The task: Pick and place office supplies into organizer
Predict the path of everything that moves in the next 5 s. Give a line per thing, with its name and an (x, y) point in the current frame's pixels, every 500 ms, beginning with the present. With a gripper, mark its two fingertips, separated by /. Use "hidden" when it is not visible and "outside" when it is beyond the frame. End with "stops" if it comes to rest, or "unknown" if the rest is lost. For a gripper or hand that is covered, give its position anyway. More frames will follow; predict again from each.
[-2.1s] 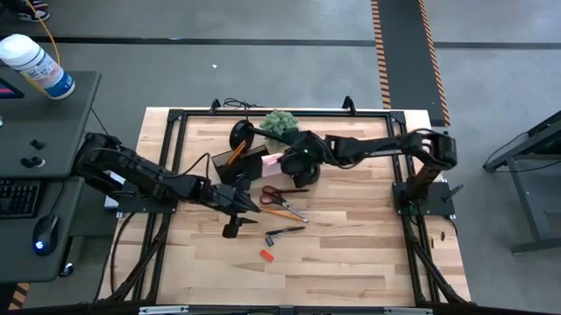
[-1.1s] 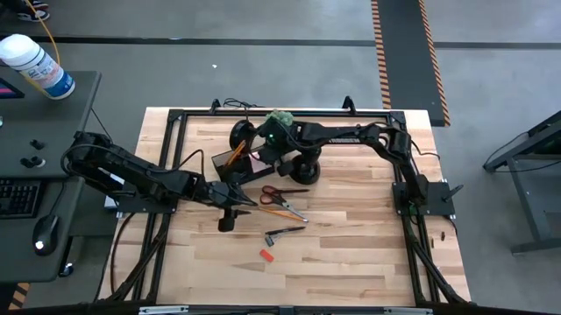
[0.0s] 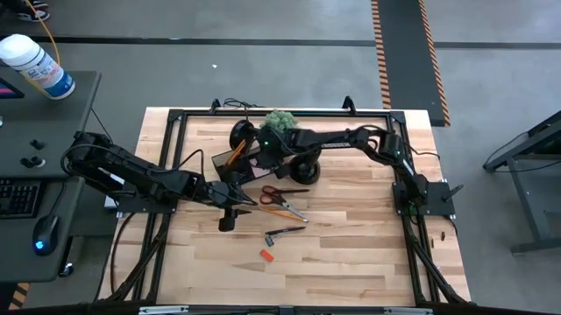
black pen: (290, 191) (290, 191) (290, 191) (290, 191) (290, 191) (290, 191) (290, 191) (288, 191) (277, 188) (262, 181) (247, 169)
robot's right gripper: (263, 161)/(260, 154) (277, 165)/(274, 158) (295, 182)/(293, 178) (289, 193)/(289, 188) (287, 194)/(286, 190) (286, 192)/(286, 188) (284, 194)/(284, 190) (285, 195)/(285, 193) (278, 190)/(277, 189) (267, 176)/(266, 175) (242, 161)/(242, 159)

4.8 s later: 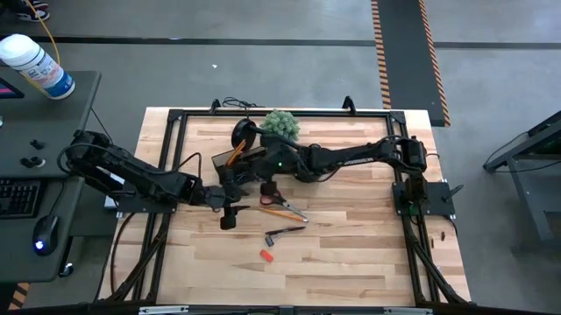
black pen: (251, 174) (241, 160) (236, 153) (230, 148) (225, 151) (224, 152) (226, 154) (229, 159) (231, 163) stops
robot's left gripper: (249, 195)/(250, 206) (241, 191)/(243, 202) (239, 186)/(241, 197) (232, 170)/(236, 180) stops
robot's right gripper: (249, 164)/(249, 162) (234, 159)/(234, 157) (227, 153)/(227, 152) (224, 145)/(224, 144) (215, 150)/(215, 148) (216, 155)/(217, 149) (216, 157)/(218, 149) (215, 166)/(217, 157) (215, 169)/(217, 161) (215, 162)/(217, 154) (245, 158)/(246, 151)

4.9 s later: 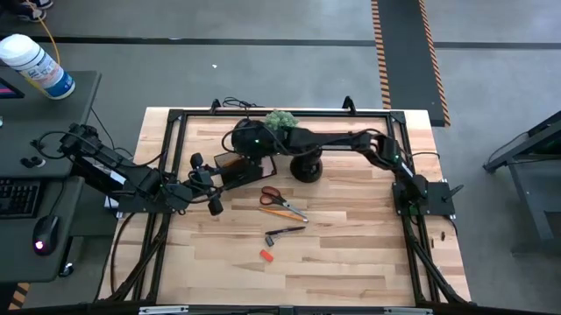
robot's right gripper: (239, 157)/(240, 149) (269, 171)/(269, 164) (296, 180)/(296, 175) (312, 204)/(312, 201) (314, 222)/(314, 219) (313, 229)/(313, 225) (304, 232)/(304, 227) (303, 232)/(302, 227) (302, 231)/(302, 226) (302, 231)/(301, 226) (298, 235)/(297, 230)

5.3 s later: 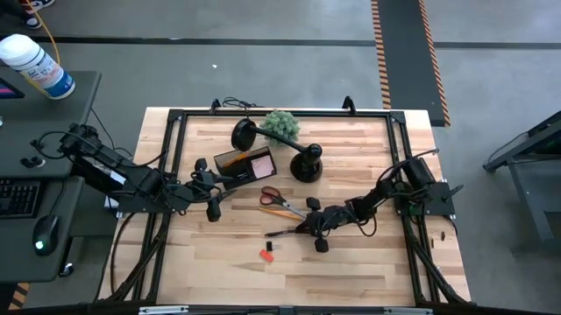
black pen: (285, 232) (284, 227) (280, 213) (277, 195) (268, 191) (259, 187) (259, 183) (258, 180) (257, 179) (257, 179) (256, 175)
robot's left gripper: (233, 179)/(236, 190) (233, 179)/(236, 190) (232, 176)/(236, 186) (235, 170)/(239, 181) (239, 172)/(242, 185) (244, 177)/(248, 191) (254, 177)/(254, 192) (253, 179)/(253, 194) (260, 174)/(261, 189) (263, 170)/(265, 184) (262, 161)/(265, 170)
robot's right gripper: (296, 232)/(296, 231) (294, 227)/(294, 226) (291, 214)/(291, 212) (289, 197)/(289, 195) (280, 189)/(280, 187) (270, 187)/(270, 185) (270, 186)/(270, 184) (270, 178)/(270, 176) (267, 179)/(268, 177) (267, 178)/(267, 176) (266, 171)/(266, 169)

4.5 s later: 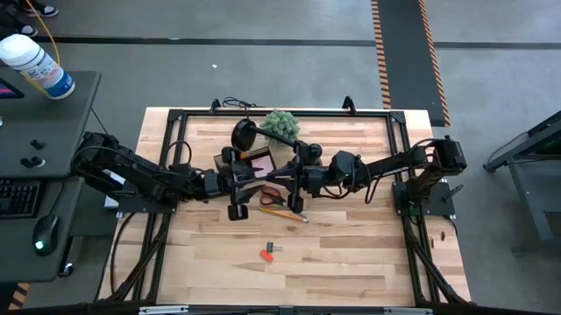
black pen: (257, 179) (256, 175) (255, 170) (255, 169) (255, 167) (246, 160) (232, 155) (225, 153) (225, 151) (230, 152) (236, 154)
robot's left gripper: (263, 170)/(265, 184) (262, 161)/(265, 170) (263, 165)/(264, 166) (264, 163)/(264, 164) (265, 163)/(265, 163) (256, 153)/(256, 153) (242, 148)/(243, 148) (231, 146)/(231, 146) (231, 144)/(231, 144) (231, 148)/(233, 150) (238, 146)/(243, 152)
robot's right gripper: (267, 178)/(267, 176) (266, 171)/(266, 169) (266, 167)/(266, 165) (263, 171)/(265, 164) (264, 168)/(265, 160) (265, 167)/(267, 160) (266, 167)/(268, 160) (265, 170)/(267, 162) stops

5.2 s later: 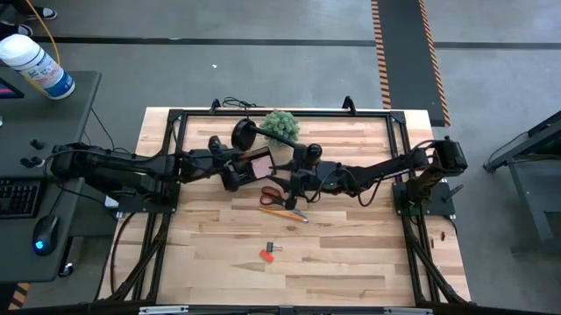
robot's left gripper: (245, 153)/(249, 159) (250, 171)/(252, 177) (260, 185)/(262, 192) stops
robot's right gripper: (266, 176)/(267, 168) (282, 191)/(284, 184) (304, 218)/(305, 211) (314, 226)/(316, 219) (310, 228)/(312, 221) (306, 226)/(307, 219) (303, 225)/(305, 218) (303, 224)/(304, 219) (302, 221)/(302, 221) (299, 222)/(299, 222) (304, 211)/(304, 211)

